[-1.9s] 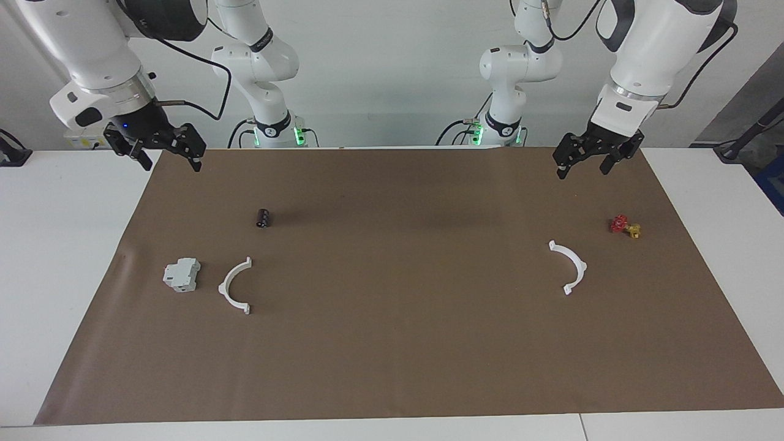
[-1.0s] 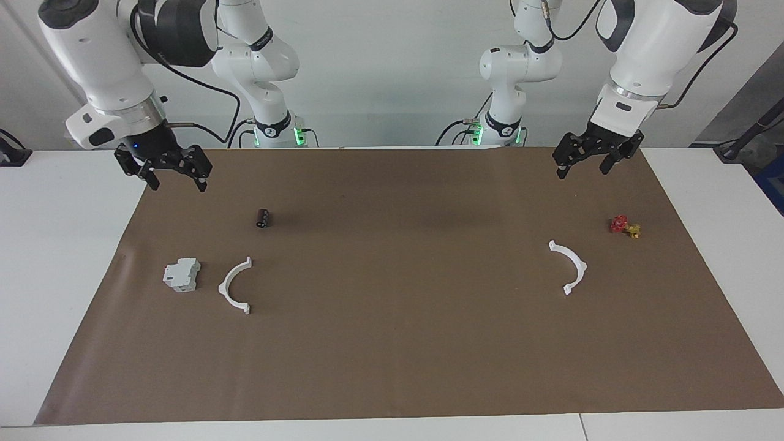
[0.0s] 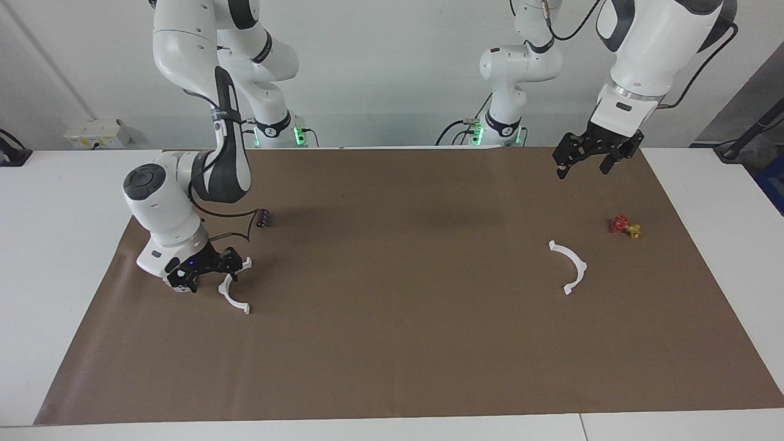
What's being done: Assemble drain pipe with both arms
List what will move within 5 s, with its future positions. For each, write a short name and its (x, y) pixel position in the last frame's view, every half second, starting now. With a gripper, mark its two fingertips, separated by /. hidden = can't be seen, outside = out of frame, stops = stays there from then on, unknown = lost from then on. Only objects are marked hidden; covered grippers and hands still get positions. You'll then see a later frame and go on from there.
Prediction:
white half-ring pipe clamp: (234, 285) (234, 285) (234, 285) (235, 282) (284, 277) (334, 269) (373, 263) (384, 261) stops
robot's right gripper: (195, 290)/(233, 280) (201, 298)/(236, 285) (211, 297)/(230, 290) (220, 294)/(228, 291) (266, 286)/(274, 284) (331, 270)/(339, 270) (359, 269)/(366, 268) (370, 267)/(377, 266) (370, 267)/(382, 265) (342, 255)/(377, 252) (253, 235)/(292, 237)

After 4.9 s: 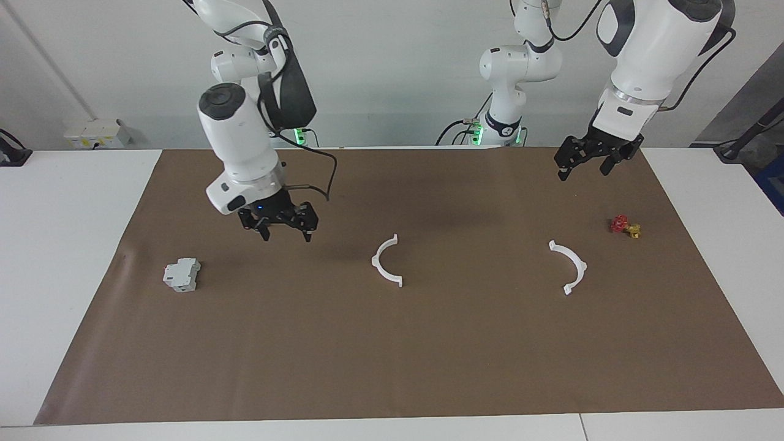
white half-ring pipe clamp: (570, 266) (570, 266) (570, 266) (570, 266) (570, 266) (569, 268) (559, 266) (505, 264) (450, 266) (429, 266) (425, 265)
robot's left gripper: (565, 176)/(604, 171) (578, 211)/(610, 203) (560, 248)/(586, 238) (563, 252)/(587, 240) (558, 259)/(579, 247) (560, 258)/(571, 253) (561, 257)/(563, 256) (497, 258)/(498, 256) (445, 255)/(446, 253) (427, 255)/(428, 253) (418, 250)/(420, 248)
robot's right gripper: (269, 239)/(308, 240) (195, 204)/(236, 208) (147, 185)/(189, 188) (133, 164)/(177, 168) (148, 163)/(193, 166) (158, 163)/(203, 165) stops

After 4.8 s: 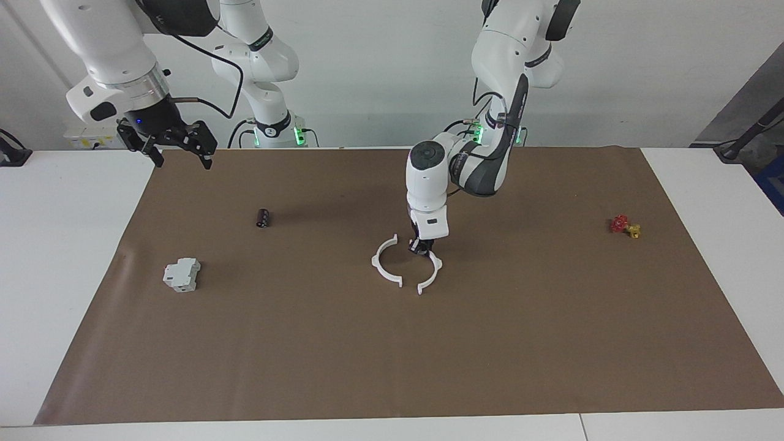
white half-ring pipe clamp: (428, 266) (421, 264) (414, 262) stops
robot's left gripper: (423, 252)/(424, 250) (416, 249)/(417, 247) (413, 250)/(414, 248) (411, 248)/(412, 247) (410, 247)/(411, 246) (410, 248)/(412, 245) (404, 254)/(420, 235) (465, 234)/(490, 212) (608, 183)/(643, 170) (602, 173)/(640, 165) (596, 177)/(634, 169)

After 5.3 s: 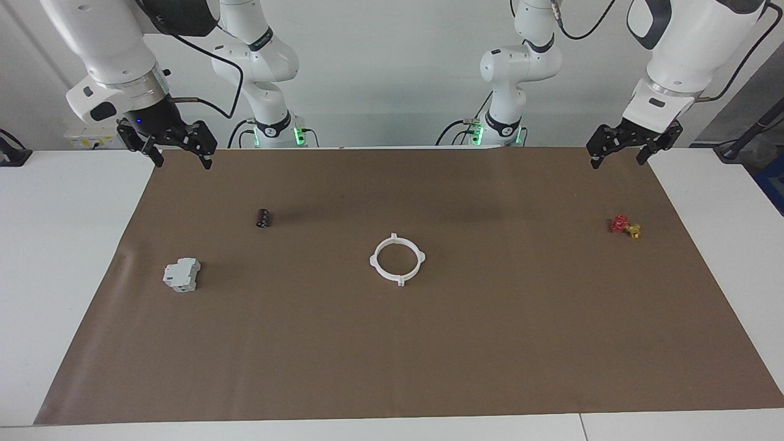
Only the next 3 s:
robot's left gripper: (598, 165)/(640, 161) (588, 167)/(629, 164) (584, 168)/(624, 164) (585, 168)/(625, 163) (586, 168)/(627, 163) stops

